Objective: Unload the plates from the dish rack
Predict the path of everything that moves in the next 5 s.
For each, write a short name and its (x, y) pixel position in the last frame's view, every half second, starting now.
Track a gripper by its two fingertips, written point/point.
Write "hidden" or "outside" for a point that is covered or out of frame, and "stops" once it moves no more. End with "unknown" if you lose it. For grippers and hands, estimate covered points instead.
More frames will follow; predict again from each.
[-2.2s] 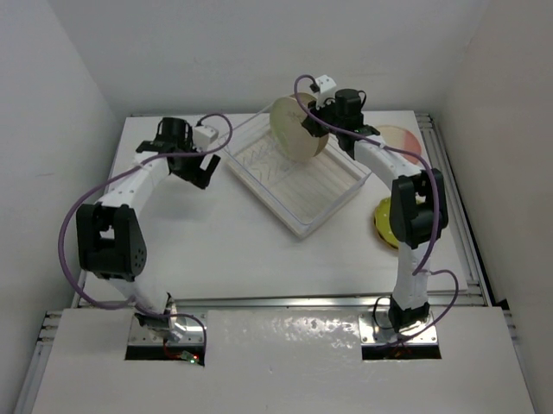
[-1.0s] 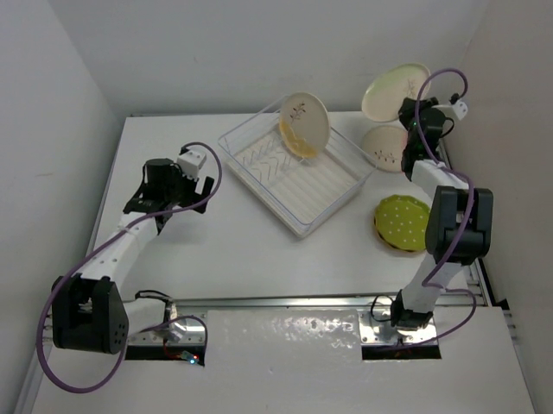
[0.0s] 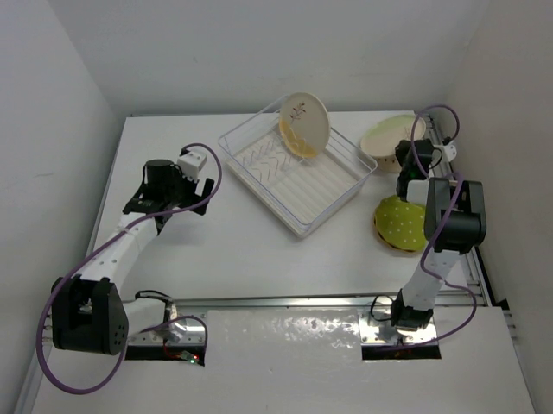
green and cream plate: (392, 136) (391, 139) (394, 138) (393, 141) (388, 147) stops
robot's right gripper: (405, 141)/(406, 143) (401, 144)/(402, 146) (409, 142)/(409, 144) (404, 148)/(405, 151) (402, 153)/(408, 165) (402, 153)/(409, 164) (402, 155)/(413, 168) (389, 125)/(404, 131) (309, 97)/(325, 90) (318, 125)/(320, 124) (320, 123)/(322, 122)

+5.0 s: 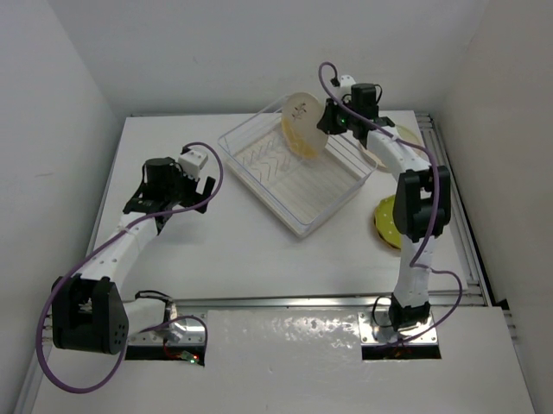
yellow and cream plate: (305, 125) (326, 72) (403, 114) (392, 129) (393, 133) (388, 142) stops
robot's left gripper: (182, 182)/(208, 195) (182, 181)/(208, 194) (182, 184)/(208, 196) (182, 184)/(208, 196) (182, 184)/(208, 197) (181, 184)/(207, 197) (181, 184)/(207, 197) (180, 184)/(206, 196) (167, 181)/(198, 192) (161, 188)/(192, 189) (163, 190)/(194, 189)
robot's right gripper: (320, 123)/(322, 123) (340, 82)/(343, 82) (413, 119)/(415, 121) (403, 133)/(404, 136) (403, 139)/(403, 141) (397, 149)/(403, 161) (395, 154)/(404, 165) (396, 152)/(408, 163) (427, 152)/(453, 164) (455, 174)/(487, 191) (459, 182)/(492, 199)

